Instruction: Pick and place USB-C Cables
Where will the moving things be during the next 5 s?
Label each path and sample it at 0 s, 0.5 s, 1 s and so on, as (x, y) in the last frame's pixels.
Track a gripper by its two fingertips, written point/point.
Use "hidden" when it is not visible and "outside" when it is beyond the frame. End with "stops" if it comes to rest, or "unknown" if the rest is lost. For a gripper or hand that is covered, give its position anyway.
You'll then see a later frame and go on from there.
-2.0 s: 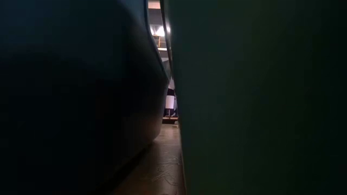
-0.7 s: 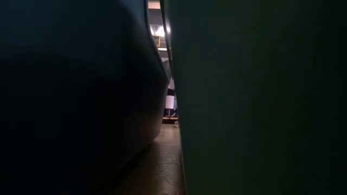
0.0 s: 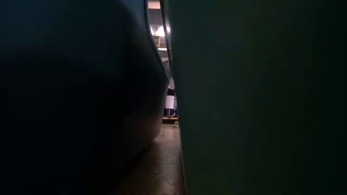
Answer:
blue plastic bin: (76, 94) (76, 94) (76, 94) (76, 94) (76, 94) (73, 86) (69, 76) (65, 83) (69, 91) (72, 92) (72, 92)
left gripper: outside outside outside outside outside outside outside (99, 79)/(117, 81) (101, 57)/(120, 61) (100, 41)/(119, 46) outside

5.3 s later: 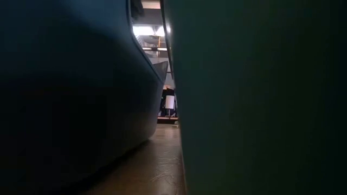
left gripper: outside (124, 79)/(143, 81) (132, 103)/(148, 103) (127, 116)/(143, 116) (124, 120)/(139, 120) (123, 122)/(135, 122) (122, 122)/(132, 122) (122, 123)/(127, 123) (121, 121)/(125, 121) (119, 107)/(124, 107) (116, 78)/(120, 78)

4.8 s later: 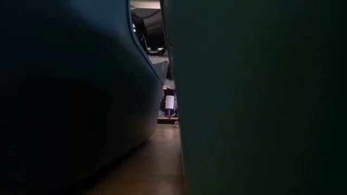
blue plastic bin: (72, 92) (72, 92) (79, 92) (86, 91) (97, 86) (103, 80) (94, 96) stops
green plastic bin: (260, 96) (260, 96) (266, 96) (272, 96) (282, 97) (299, 97) stops
left gripper: (119, 92)/(124, 92) (111, 57)/(115, 57) outside outside outside outside outside outside outside outside outside
right gripper: outside outside outside outside outside outside outside outside outside (260, 89)/(277, 92) (263, 99)/(279, 100)

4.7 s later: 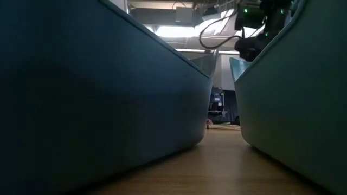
right gripper: (260, 89)/(277, 92) (265, 105)/(280, 106) (268, 118)/(279, 118) (271, 120)/(276, 120) (274, 114)/(279, 114) outside outside outside outside outside outside

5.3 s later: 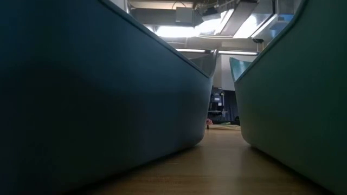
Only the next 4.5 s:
blue plastic bin: (94, 96) (94, 96) (97, 91) (106, 73) (105, 84) (104, 94) stops

